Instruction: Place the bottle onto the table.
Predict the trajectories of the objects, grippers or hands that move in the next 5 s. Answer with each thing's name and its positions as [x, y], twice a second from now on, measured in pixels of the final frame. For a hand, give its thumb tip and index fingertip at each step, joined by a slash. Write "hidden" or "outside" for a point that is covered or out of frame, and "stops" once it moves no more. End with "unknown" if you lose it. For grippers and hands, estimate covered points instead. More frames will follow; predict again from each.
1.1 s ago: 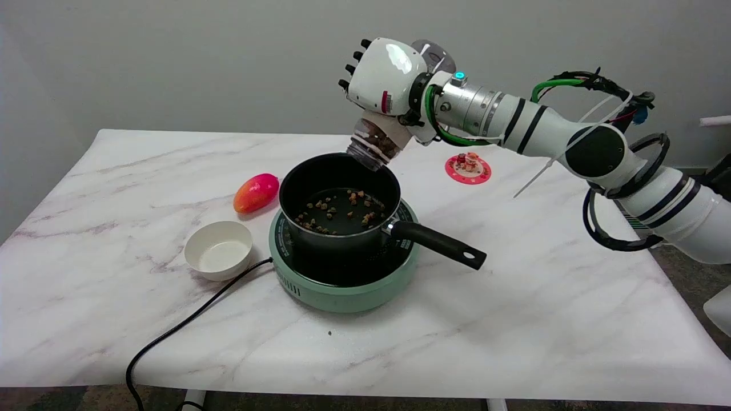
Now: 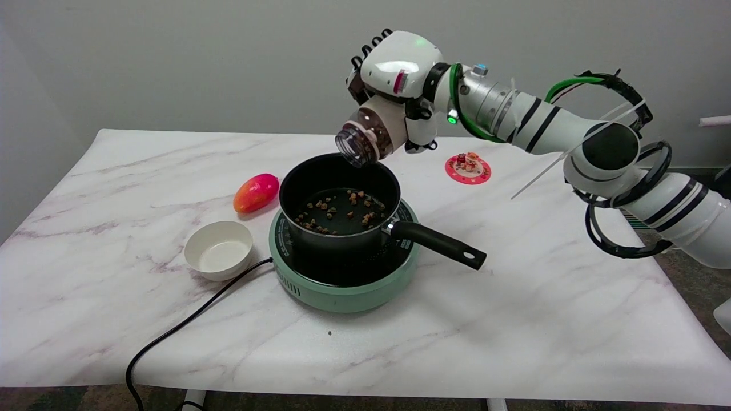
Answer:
clear bottle with pink sleeve: [395, 115] [428, 107] [460, 98] [508, 114] [542, 145] [553, 163] [551, 168] [545, 169] [544, 174] [546, 182] [546, 182]
five-fingered robot hand: [412, 142]/[355, 95] [431, 137]/[404, 78] [449, 132]/[453, 62] [489, 140]/[507, 82] [520, 164]/[545, 119] [528, 179]/[555, 140] [525, 182]/[552, 146] [519, 182]/[547, 147] [517, 187]/[547, 153] [521, 193]/[552, 159] [531, 197]/[561, 156]

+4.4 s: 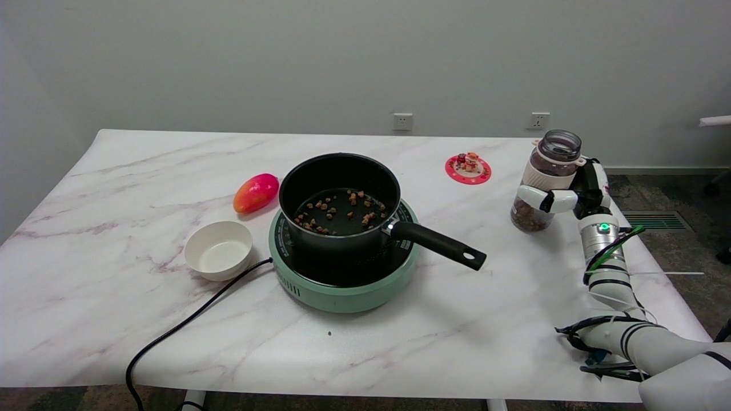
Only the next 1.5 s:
five-fingered robot hand: [519, 192]/[551, 160] [529, 196]/[559, 157] [539, 200]/[568, 154] [549, 204]/[577, 151]

